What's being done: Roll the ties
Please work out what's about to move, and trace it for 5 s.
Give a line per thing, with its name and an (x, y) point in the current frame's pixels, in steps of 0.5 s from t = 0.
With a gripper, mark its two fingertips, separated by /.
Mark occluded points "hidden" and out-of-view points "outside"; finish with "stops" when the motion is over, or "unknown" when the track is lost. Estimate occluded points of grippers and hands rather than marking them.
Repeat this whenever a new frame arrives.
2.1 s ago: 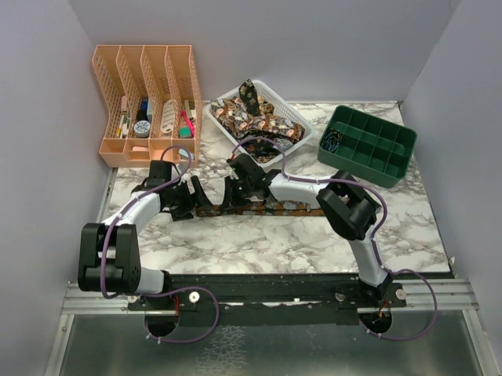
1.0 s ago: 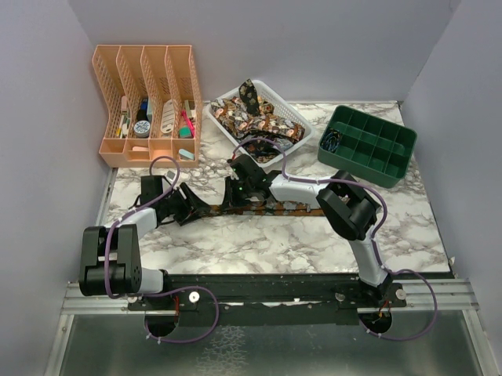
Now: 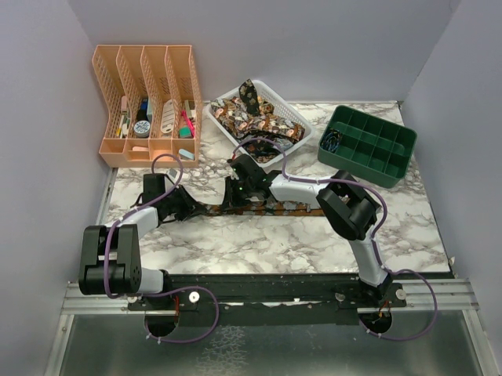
brown floral tie: (275, 208) (277, 207) (278, 206) (279, 206) (281, 206) (284, 206) (285, 205) (286, 204) (289, 204) (292, 204) (296, 205)
robot's left gripper: (205, 209)/(206, 208) (204, 199)/(204, 199) (203, 198)/(203, 198) (202, 199)/(202, 198) (201, 195)/(202, 195) (202, 193)/(202, 193) (206, 191)/(206, 191) (204, 190)/(204, 190) (208, 188)/(208, 188) (212, 188)/(212, 188) (219, 189)/(219, 189)
robot's right gripper: (222, 210)/(223, 210) (223, 204)/(227, 203) (226, 204)/(228, 204) (217, 200)/(218, 200) (227, 199)/(228, 199) (250, 197)/(252, 197) (253, 200)/(254, 199) (252, 203)/(254, 203) (250, 201)/(252, 201) (241, 198)/(242, 198) (251, 198)/(252, 198)

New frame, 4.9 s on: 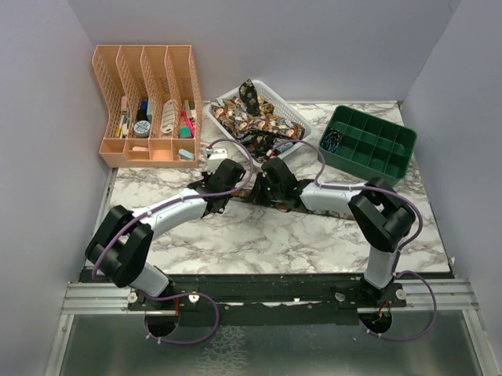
brown floral tie: (295, 204) (299, 205) (303, 206) (306, 206) (308, 206) (307, 205) (296, 201) (296, 201) (296, 201) (296, 201) (293, 204)
robot's left gripper: (217, 188)/(217, 188) (224, 186)/(225, 186) (224, 184)/(224, 184) (222, 183)/(222, 183) (230, 187)/(238, 190) (231, 180)/(257, 185) (200, 175)/(223, 172) (210, 180)/(228, 178) (213, 180)/(229, 180) (221, 182)/(229, 182) (225, 184)/(226, 184)
robot's right gripper: (248, 199)/(248, 199) (264, 194)/(265, 194) (266, 193)/(267, 194) (268, 200)/(269, 200) (272, 192)/(273, 192) (273, 192)/(276, 193) (242, 187)/(254, 189) (236, 192)/(246, 193) stops

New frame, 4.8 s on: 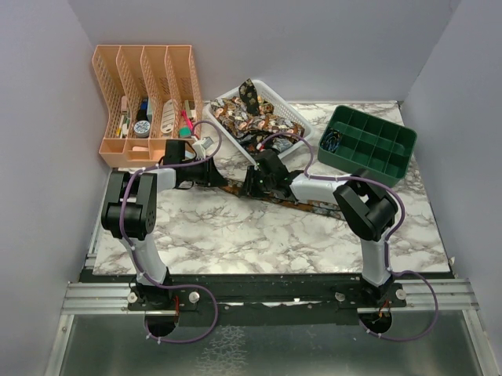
brown floral tie: (296, 201) (287, 208) (278, 212) stops
robot's left gripper: (224, 182)/(227, 182) (220, 204)/(220, 204) (204, 221)/(213, 215) (190, 221)/(210, 207) (185, 217)/(204, 203) (187, 225)/(205, 209) (192, 228)/(208, 211) (193, 229)/(209, 213) stops
robot's right gripper: (240, 193)/(244, 193) (239, 199)/(249, 198) (238, 228)/(242, 209) (228, 231)/(224, 208) (225, 232)/(220, 212) (225, 229)/(222, 219) (231, 230)/(228, 206) (226, 211)/(243, 200) (230, 215)/(235, 214) (229, 218)/(233, 217) (228, 219)/(236, 217)

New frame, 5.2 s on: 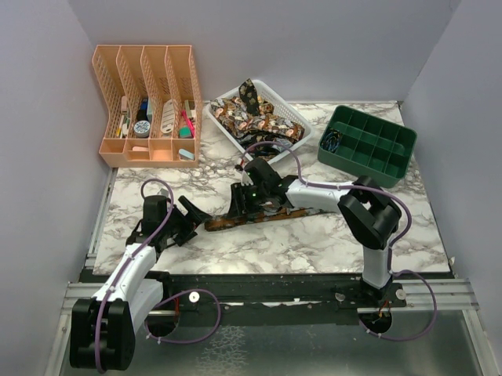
robot's left gripper: (197, 231)/(210, 216) (199, 232)/(212, 218) (203, 232)/(215, 220) (206, 228)/(216, 220) (209, 223)/(218, 218) (212, 223)/(219, 219) (210, 228)/(221, 222) (210, 228)/(219, 223) (213, 223)/(215, 222) (212, 215)/(214, 214) (212, 214)/(215, 213)
robot's right gripper: (228, 218)/(236, 216) (231, 219)/(236, 219) (233, 221)/(237, 220) (233, 220)/(237, 220) (232, 220)/(237, 219) (232, 220)/(237, 219) (232, 220)/(237, 219) (232, 220)/(237, 219) (231, 220)/(237, 219) (233, 208)/(243, 205) (247, 210)/(260, 204)

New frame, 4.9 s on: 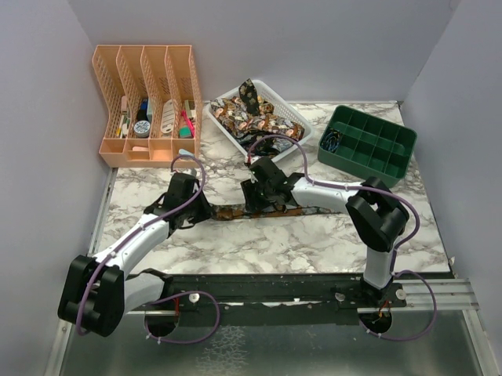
brown floral tie: (279, 210) (279, 210) (281, 211) (284, 212) (287, 214) (290, 215) (296, 215) (299, 215) (297, 214) stops
robot's left gripper: (212, 214)/(215, 213) (212, 214)/(215, 213) (211, 208)/(214, 207) (210, 206)/(213, 206) (211, 202)/(214, 202) (217, 199)/(220, 199) (228, 200)/(232, 201) (236, 207)/(253, 210) (233, 188)/(261, 188) (206, 195)/(229, 189) (216, 199)/(236, 192)
robot's right gripper: (246, 208)/(258, 203) (243, 210)/(257, 196) (244, 217)/(254, 206) (244, 215)/(255, 205) (242, 216)/(254, 206) (253, 200)/(270, 195) (271, 192)/(290, 195) (274, 193)/(293, 198) (268, 195)/(285, 199) (244, 205)/(260, 207) (247, 206)/(254, 207)

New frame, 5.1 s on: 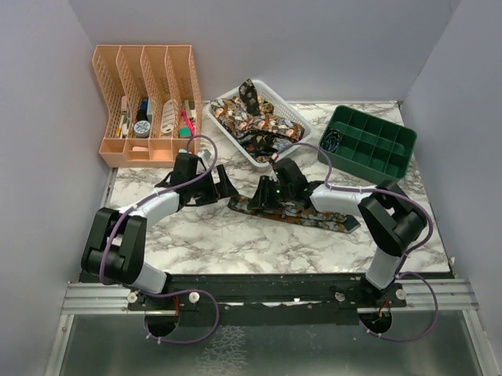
brown floral tie: (295, 214) (296, 215) (296, 215) (296, 215) (294, 213) (283, 220) (281, 222) stops
robot's left gripper: (218, 199)/(237, 193) (226, 198)/(244, 193) (233, 204)/(246, 201) (239, 204)/(245, 203) (240, 207)/(242, 206) (225, 230)/(227, 229) (214, 227)/(229, 219) (197, 226)/(217, 214) (194, 225)/(214, 212) (197, 231)/(216, 217) (194, 224)/(212, 209)
robot's right gripper: (248, 207)/(254, 207) (252, 208)/(258, 209) (255, 208)/(260, 208) (256, 208)/(261, 208) (251, 206)/(264, 207) (248, 222)/(255, 204) (234, 236)/(232, 211) (231, 243)/(227, 218) (228, 238)/(225, 222) (226, 239)/(222, 221) (229, 234)/(228, 207)

